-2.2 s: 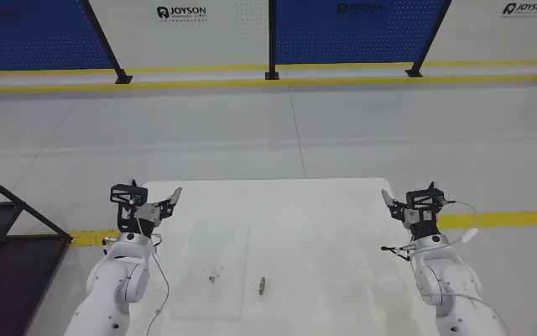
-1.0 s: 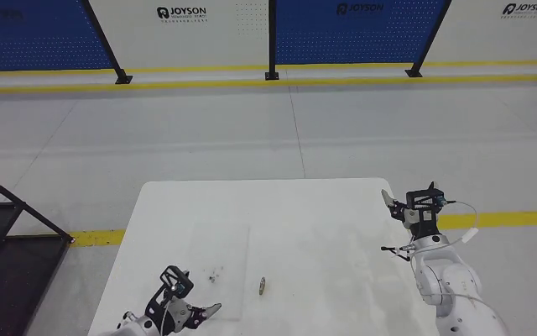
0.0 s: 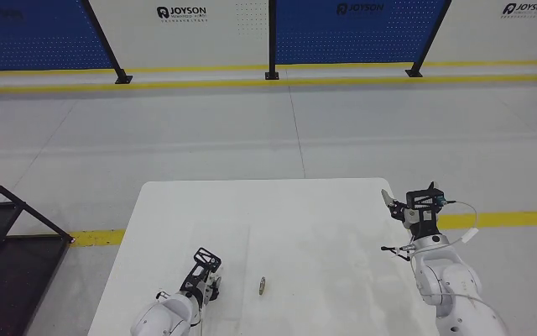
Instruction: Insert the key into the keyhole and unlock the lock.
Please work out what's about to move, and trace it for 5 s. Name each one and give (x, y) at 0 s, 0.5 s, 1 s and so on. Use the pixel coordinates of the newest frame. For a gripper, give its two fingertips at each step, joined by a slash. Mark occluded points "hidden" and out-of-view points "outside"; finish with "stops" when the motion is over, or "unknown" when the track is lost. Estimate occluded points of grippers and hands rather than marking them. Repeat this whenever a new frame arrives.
small silver key: (211, 280) hidden hidden (208, 276) (200, 284) (200, 284) (200, 284) (200, 284) (200, 284) (207, 288) (215, 292)
brass padlock: (262, 286) (262, 286) (262, 286) (262, 286) (262, 286) (262, 286) (262, 286) (264, 279) (268, 270) (274, 258) (281, 245)
robot's left gripper: (207, 272)/(222, 281) (213, 274)/(213, 274) (212, 271)/(212, 271) (206, 276)/(207, 276) (199, 283)/(199, 283) (199, 283)/(199, 283) (199, 283)/(199, 283) (199, 283)/(199, 283) (199, 283)/(199, 283) (199, 283)/(199, 283) (212, 290)/(212, 291)
robot's right gripper: (379, 192)/(433, 186) (379, 192)/(433, 186) (379, 192)/(433, 186) (379, 193)/(433, 186) (297, 277)/(331, 241) (254, 316)/(283, 272) (251, 296)/(277, 270) (257, 286)/(266, 278) (263, 271)/(264, 270) (277, 254)/(278, 254) (279, 243)/(279, 242)

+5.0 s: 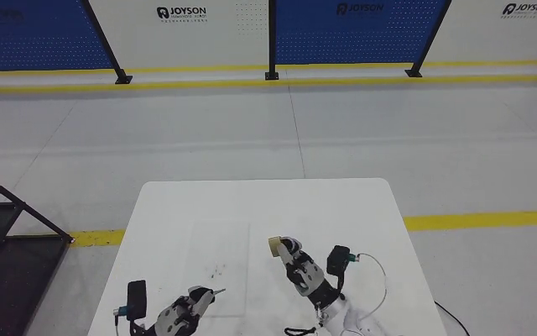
small silver key: (215, 292) (220, 284) (226, 277) (232, 276) (236, 276) (238, 276) (241, 275) stops
brass padlock: (281, 245) (274, 255) (266, 263) (258, 267) (257, 269) (253, 271) stops
robot's left gripper: (212, 290)/(212, 291) (215, 280)/(215, 281) (222, 275)/(222, 276) (228, 273)/(228, 273) (232, 274)/(232, 274) (232, 272)/(232, 273) (235, 268)/(235, 277) (231, 265)/(230, 293) (236, 274)/(236, 275) stops
robot's right gripper: (279, 243)/(279, 242) (279, 253)/(279, 252) (263, 261)/(263, 260) (256, 264)/(256, 263) (256, 266)/(256, 265) (251, 269)/(252, 268) (250, 270)/(250, 269) (254, 267)/(254, 266) (252, 268)/(252, 267) stops

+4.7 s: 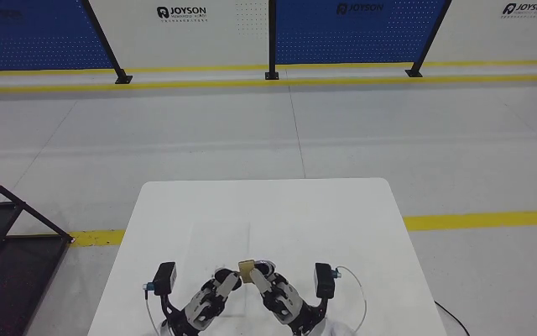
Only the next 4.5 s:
small silver key: (242, 274) (243, 277) (243, 278) (243, 279) (243, 279) (256, 267) (245, 270) (229, 295) (232, 296) (237, 291)
brass padlock: (253, 270) (253, 273) (254, 274) (256, 274) (257, 273) (270, 263) (255, 263) (235, 286) (235, 284) (241, 280)
robot's left gripper: (236, 273)/(236, 273) (239, 276)/(239, 277) (241, 277)/(241, 277) (240, 280)/(240, 281) (239, 278)/(240, 279) (212, 259)/(245, 300) (181, 259)/(195, 310) (158, 258)/(171, 303) stops
robot's right gripper: (250, 269)/(250, 268) (251, 271)/(251, 270) (253, 272)/(253, 271) (254, 271)/(254, 271) (254, 271)/(254, 271) (268, 261)/(268, 260) (252, 261)/(252, 261) (226, 290)/(227, 289) (214, 300)/(240, 279) (230, 295)/(261, 264)

